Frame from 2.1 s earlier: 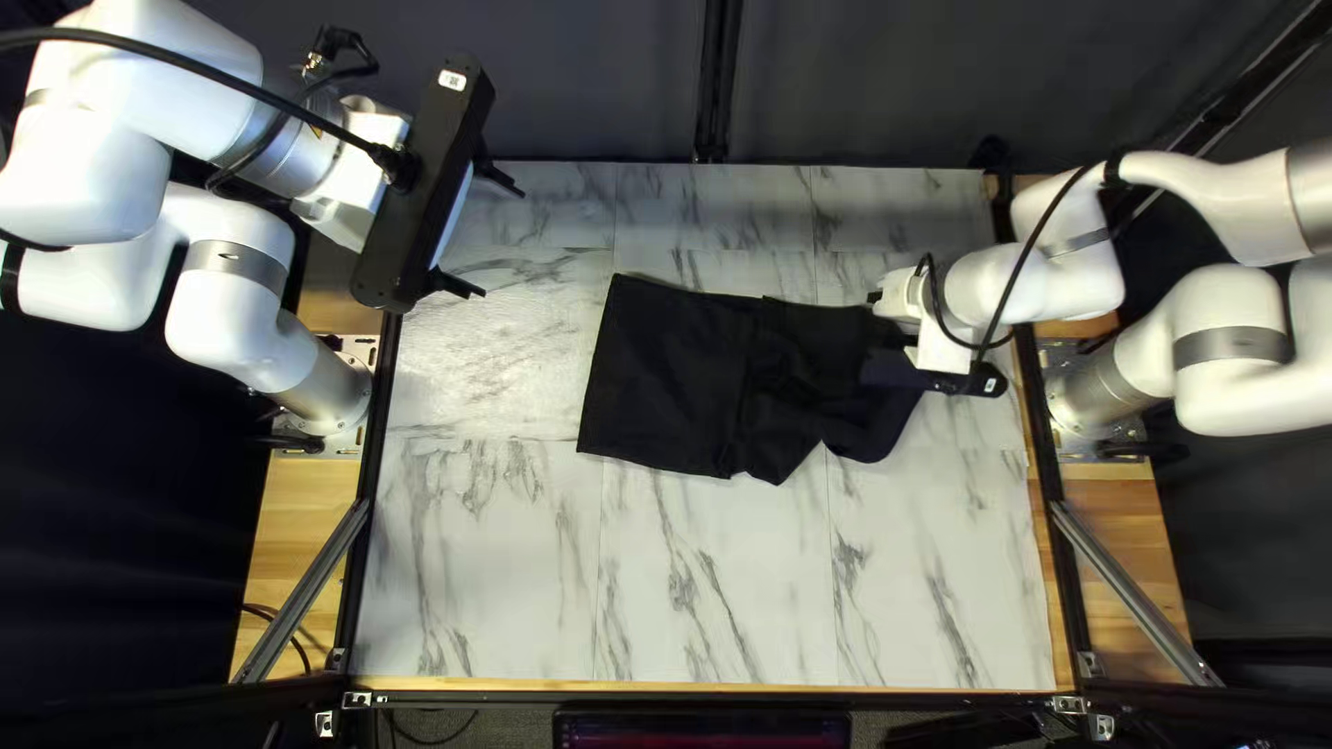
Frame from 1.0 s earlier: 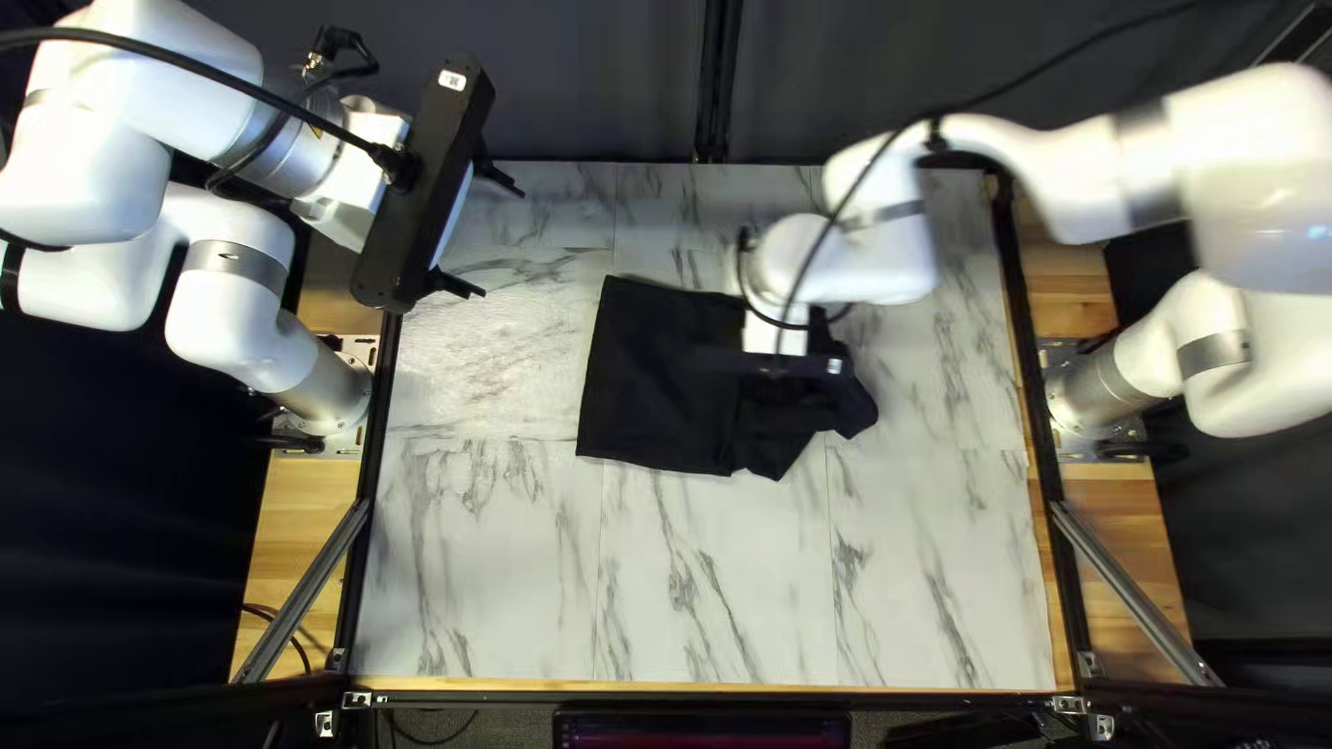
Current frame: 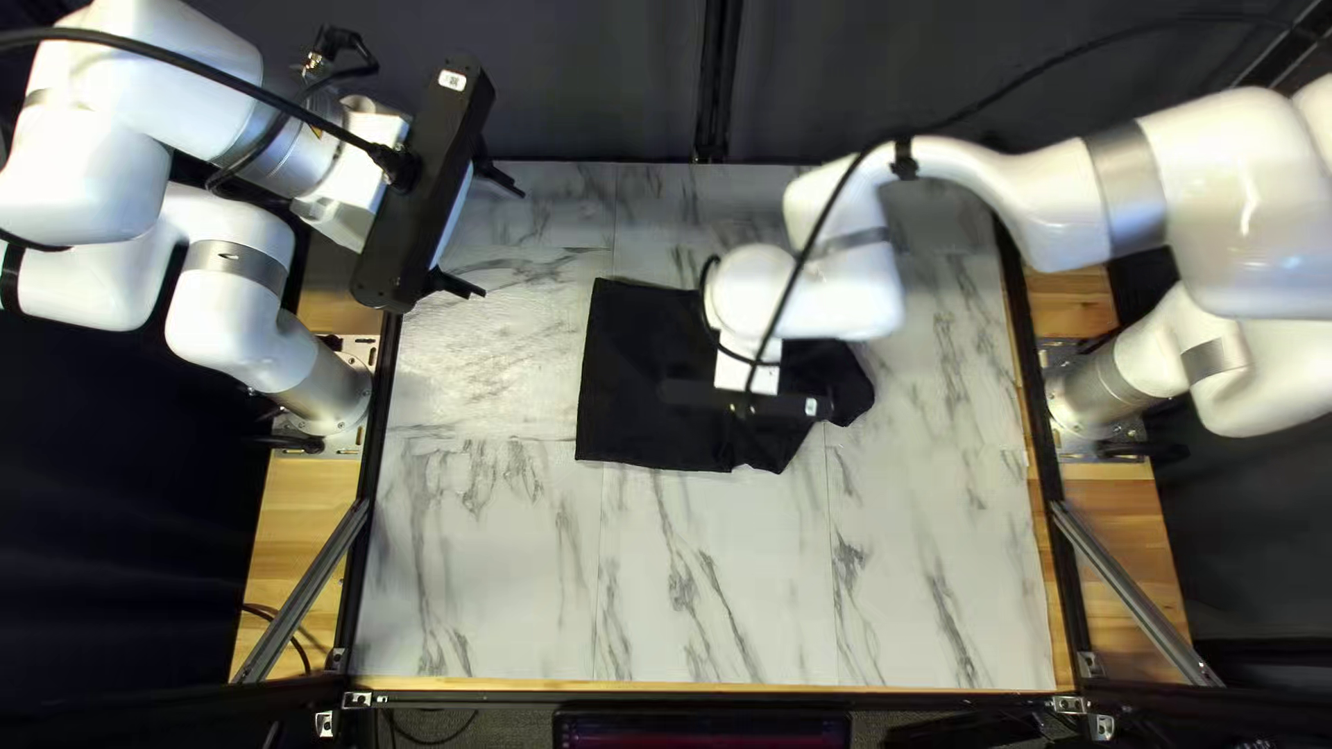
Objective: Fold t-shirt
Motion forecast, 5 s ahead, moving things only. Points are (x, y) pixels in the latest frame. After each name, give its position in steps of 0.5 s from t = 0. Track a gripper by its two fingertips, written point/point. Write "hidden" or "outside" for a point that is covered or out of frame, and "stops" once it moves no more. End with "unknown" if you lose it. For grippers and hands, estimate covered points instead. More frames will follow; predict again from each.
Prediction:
black t-shirt: (710, 377) (710, 377) (710, 377) (710, 377) (697, 376) (684, 375) (671, 375) (659, 373) stops
right gripper: (689, 341)/(762, 350) (696, 359)/(751, 368) (704, 377)/(740, 387) (712, 395)/(729, 405) (693, 403)/(707, 410) (674, 411)/(686, 415) (655, 420)/(664, 420) (644, 409)/(654, 409) (631, 398)/(678, 403) (650, 366)/(721, 385) (719, 313)/(786, 354)

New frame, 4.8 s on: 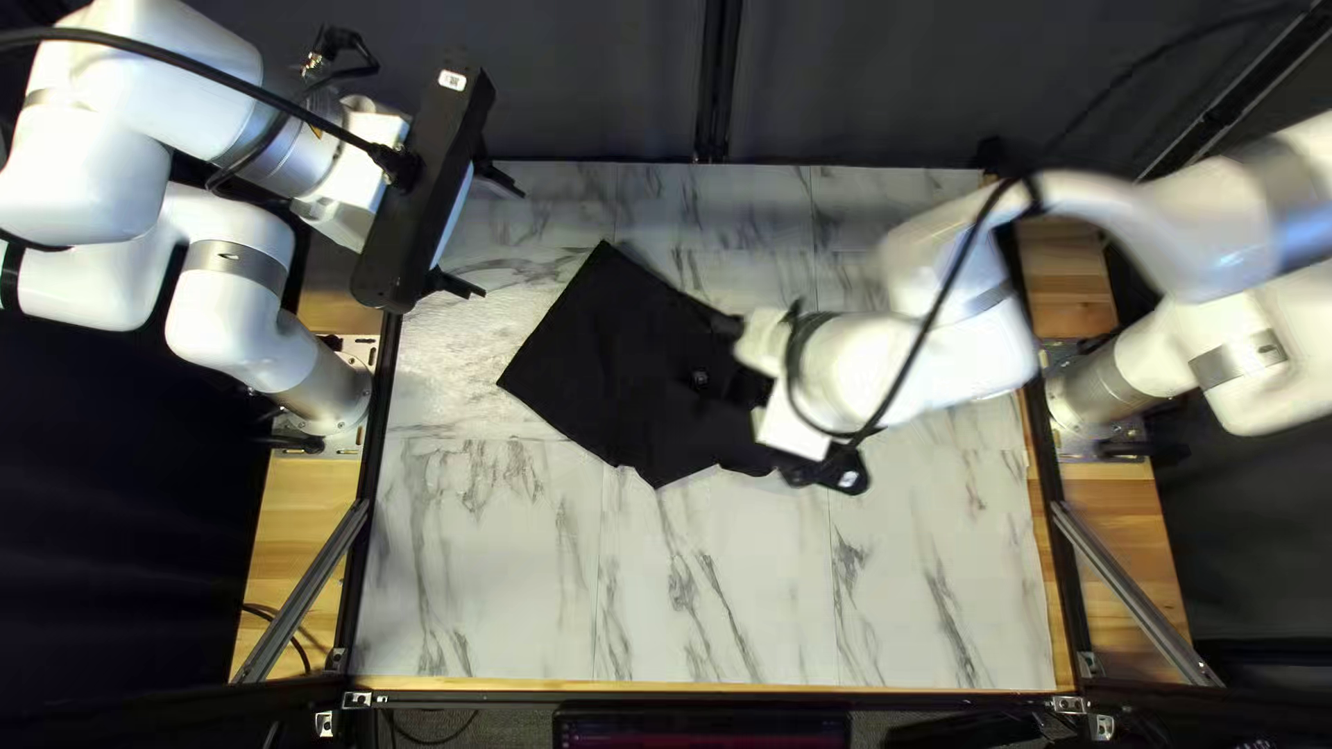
left gripper: (524, 196)/(485, 293) (524, 196)/(485, 293) (524, 196)/(485, 293) (544, 260)/(501, 345) (572, 336)/(529, 406) (602, 372)/(562, 439) (614, 382)/(578, 449) (610, 382)/(576, 448) (607, 381)/(575, 447) (631, 386)/(596, 451) (664, 394)/(624, 456)
right gripper: (703, 318)/(770, 358) (754, 302)/(820, 344) (835, 228)/(902, 300) (876, 193)/(945, 279) (876, 193)/(945, 279) (876, 193)/(945, 279) (929, 181)/(992, 275) (1023, 158)/(1077, 268) (1118, 135)/(1162, 262) (1148, 131)/(1190, 262) (1158, 133)/(1199, 264)

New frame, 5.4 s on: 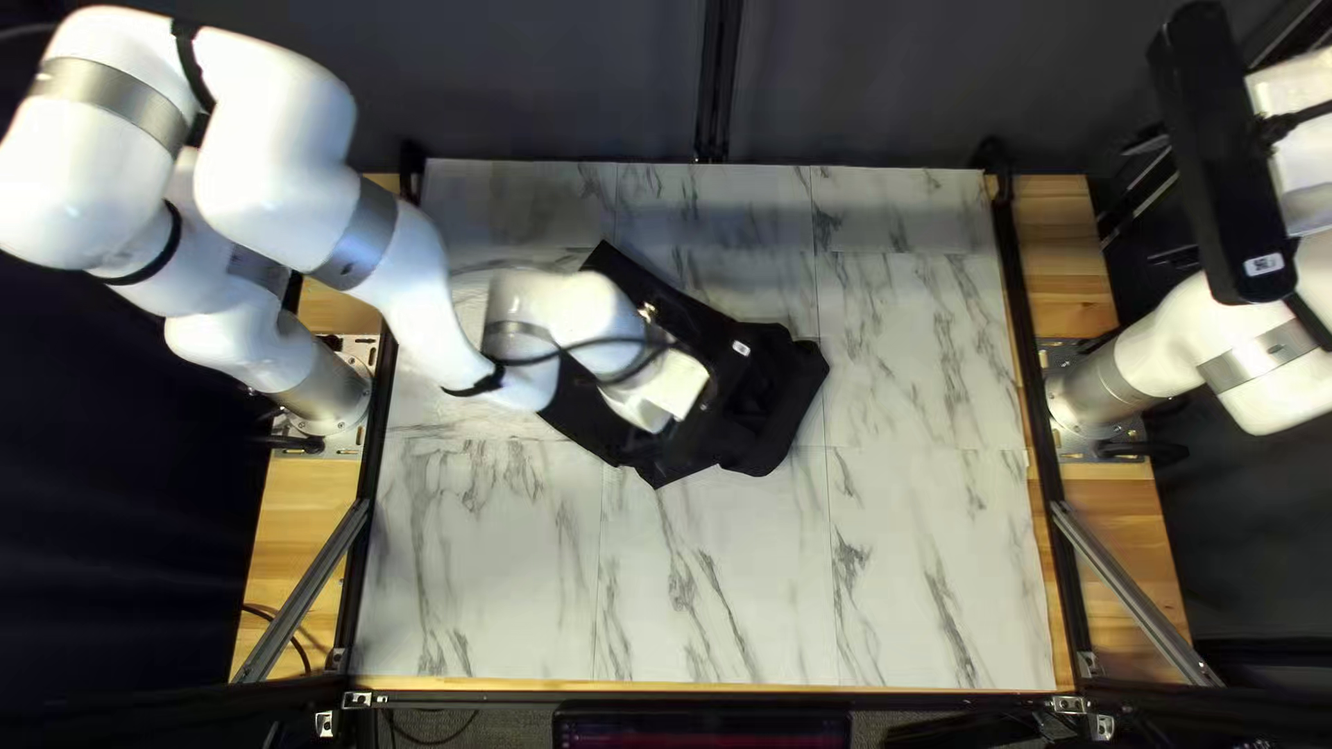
left gripper: (691, 399)/(647, 460) (701, 416)/(659, 476) (681, 445)/(670, 460) (658, 454)/(655, 462) (660, 441)/(657, 449) (678, 407)/(659, 461) (728, 434)/(710, 506) (755, 438)/(744, 495) (777, 434)/(772, 472) (791, 429)/(791, 451) (784, 423)/(784, 436)

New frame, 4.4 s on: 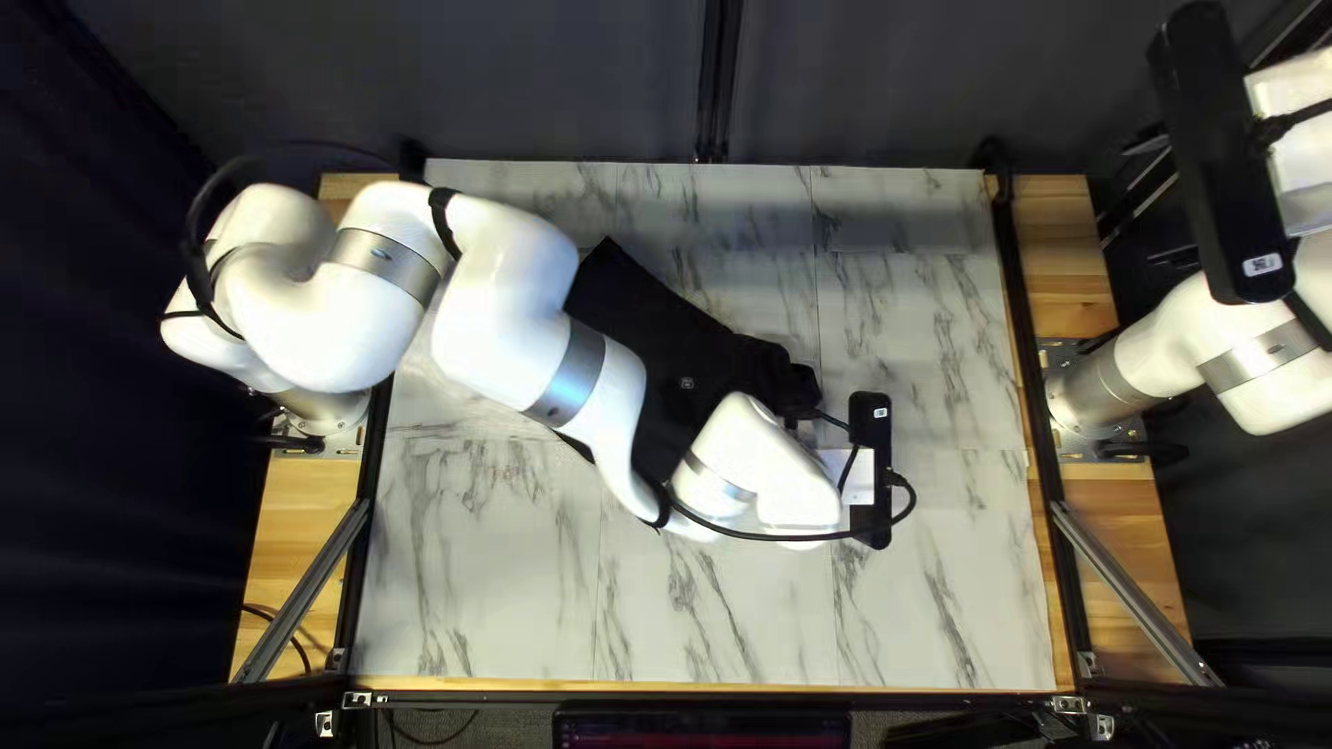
black t-shirt: (651, 377) (649, 375) (643, 373) (625, 370) (612, 368) (604, 366) (598, 365) (588, 363) stops
left gripper: (793, 431)/(793, 456) (786, 425)/(786, 440) (768, 414)/(768, 422) (714, 392)/(715, 400) (664, 385)/(667, 393) (632, 371)/(634, 379) (587, 349)/(590, 357) (570, 343)/(573, 352) (576, 322)/(580, 330) (577, 305)/(594, 336) (552, 304)/(563, 370)

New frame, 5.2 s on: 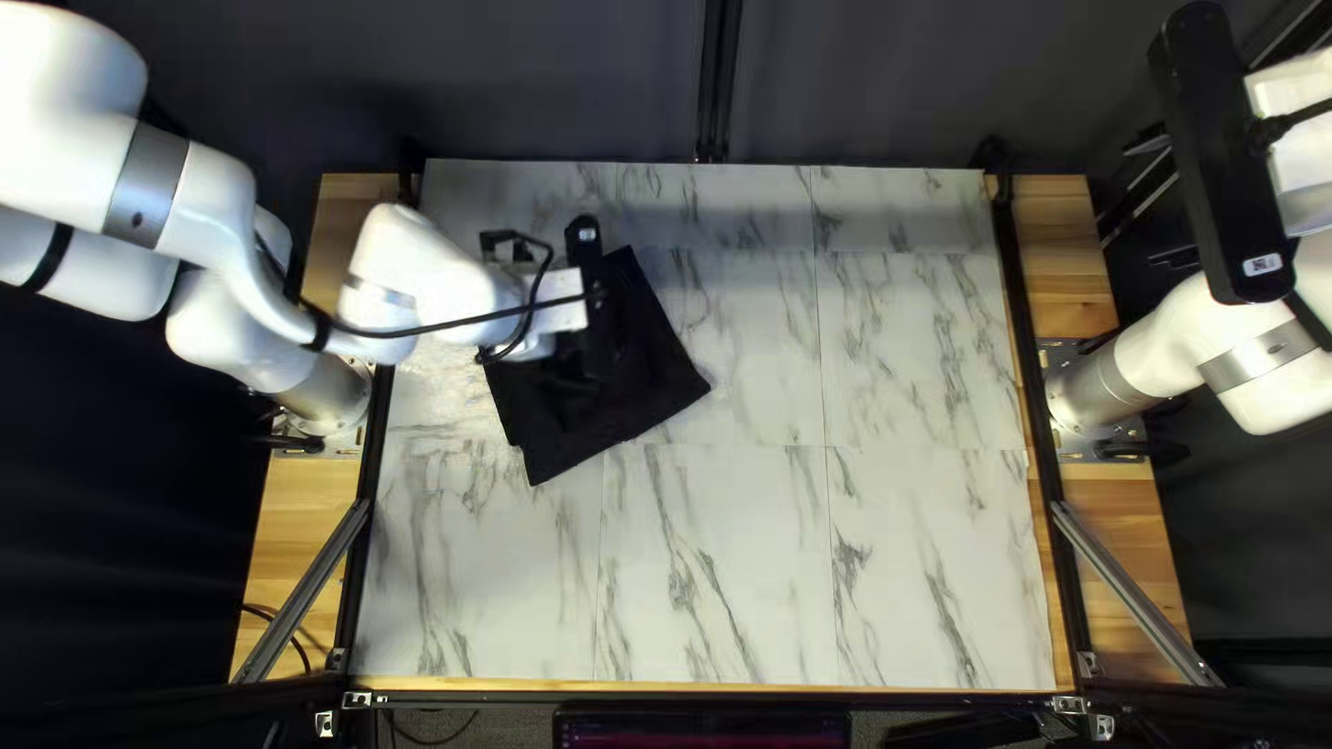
left gripper: (543, 304)/(552, 381) (518, 348)/(506, 420) (522, 350)/(504, 418) (523, 382)/(510, 422) (527, 401)/(508, 446) (529, 390)/(504, 447) (530, 399)/(513, 437) (530, 409)/(522, 427) (527, 405)/(523, 414) (519, 388)/(517, 396) (510, 370)/(510, 378)

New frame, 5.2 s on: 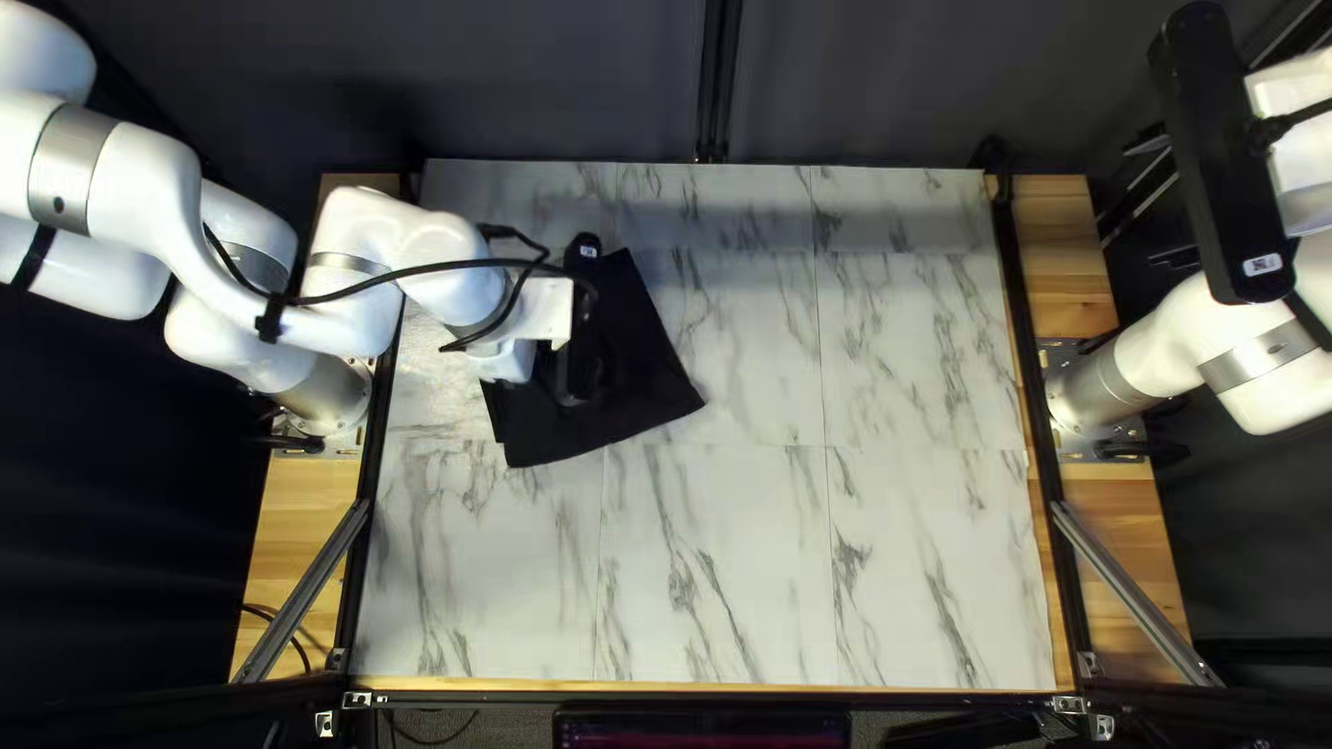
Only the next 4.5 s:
left gripper: (508, 364)/(508, 372) (515, 354)/(517, 362) (524, 338)/(531, 355) (551, 295)/(568, 360) (608, 290)/(578, 357) (612, 310)/(575, 369) (598, 333)/(573, 372) (580, 352)/(571, 367) (561, 347)/(556, 356) (562, 310)/(535, 350)

